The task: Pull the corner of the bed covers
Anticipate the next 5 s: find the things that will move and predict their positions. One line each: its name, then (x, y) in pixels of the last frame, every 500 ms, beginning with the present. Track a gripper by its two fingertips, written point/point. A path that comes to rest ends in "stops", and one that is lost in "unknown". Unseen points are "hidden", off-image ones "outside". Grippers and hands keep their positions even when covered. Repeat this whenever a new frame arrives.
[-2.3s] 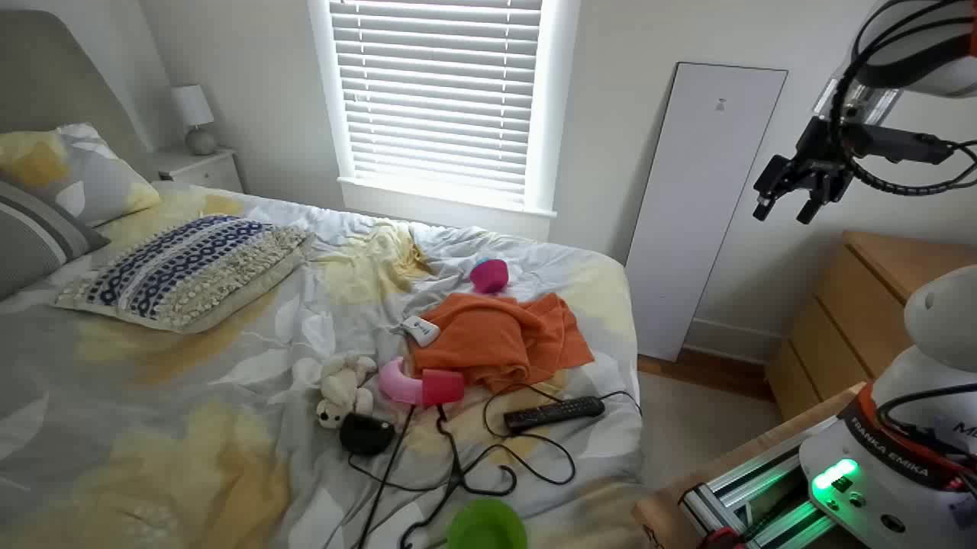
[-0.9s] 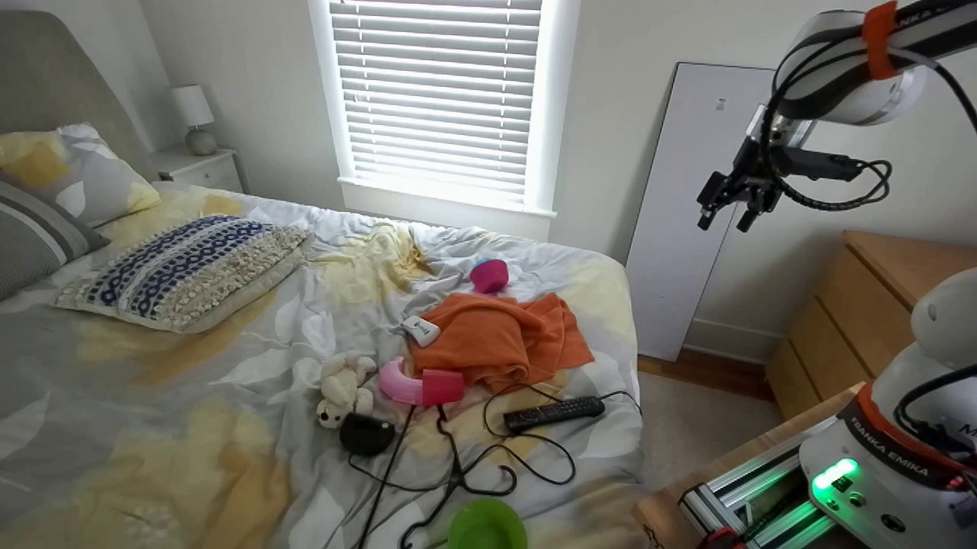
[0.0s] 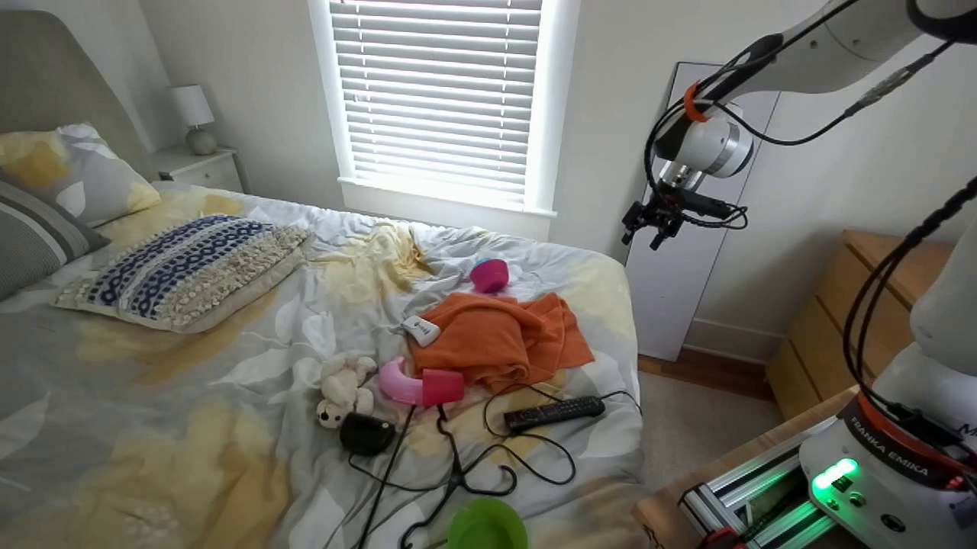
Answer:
gripper: (652, 249)/(626, 244) (659, 257)/(637, 252) (648, 269)/(627, 262) (645, 270)/(625, 262) (642, 276)/(623, 268) (631, 281)/(614, 271) (624, 282)/(612, 274) (617, 278)/(613, 275) (618, 275)/(616, 273) (621, 269)/(619, 268) (624, 260)/(623, 259)

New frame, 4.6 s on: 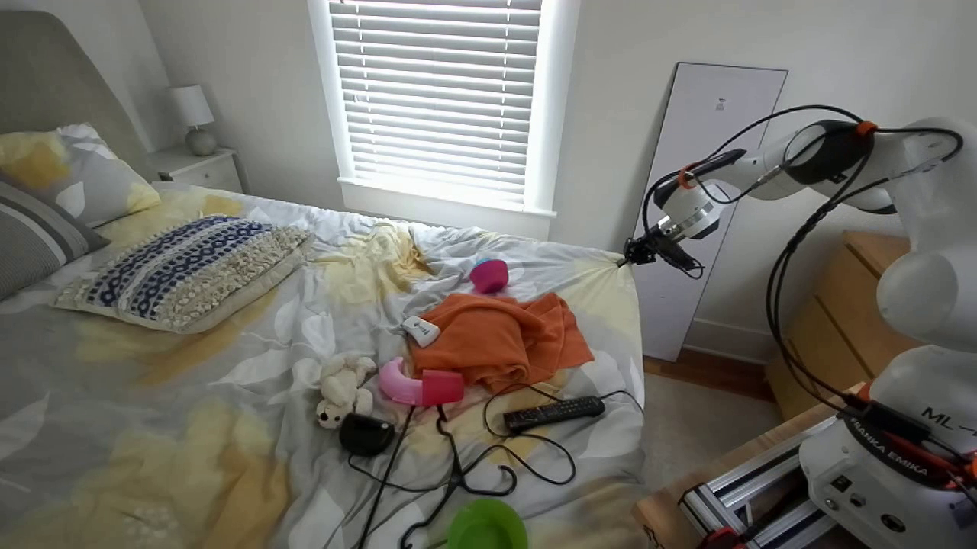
gripper: (621, 267)/(620, 266) (624, 259)/(623, 258) (622, 258)/(620, 258) (619, 261)/(618, 261) (620, 261)/(619, 261) (599, 257)/(598, 258) (570, 278)/(570, 280) (564, 304)/(564, 306) (549, 304)/(550, 306) (489, 346)/(491, 349) (440, 422)/(443, 426)

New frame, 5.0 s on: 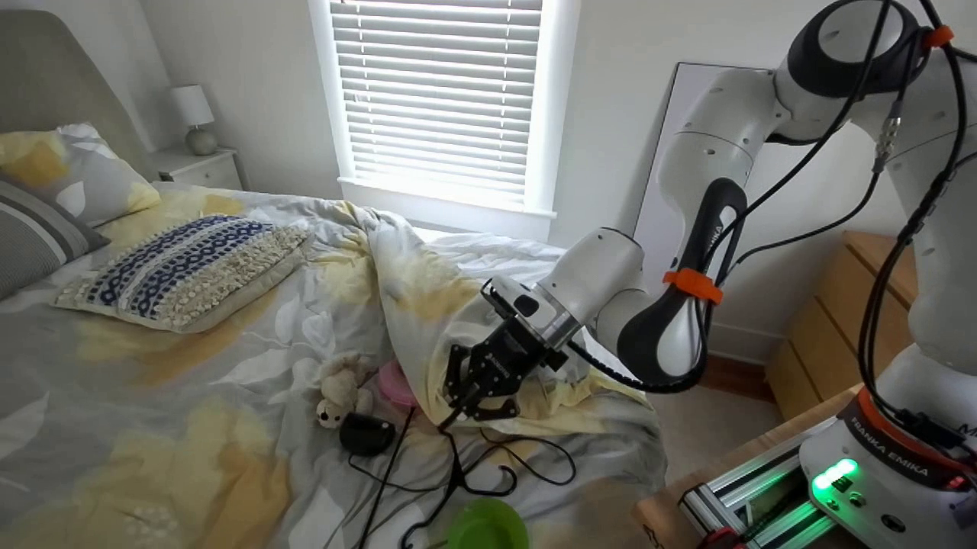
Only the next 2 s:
gripper: (440, 422)/(443, 426) (423, 492)/(455, 513) (447, 352)/(486, 387) (524, 295)/(548, 327) (585, 294)/(600, 323)

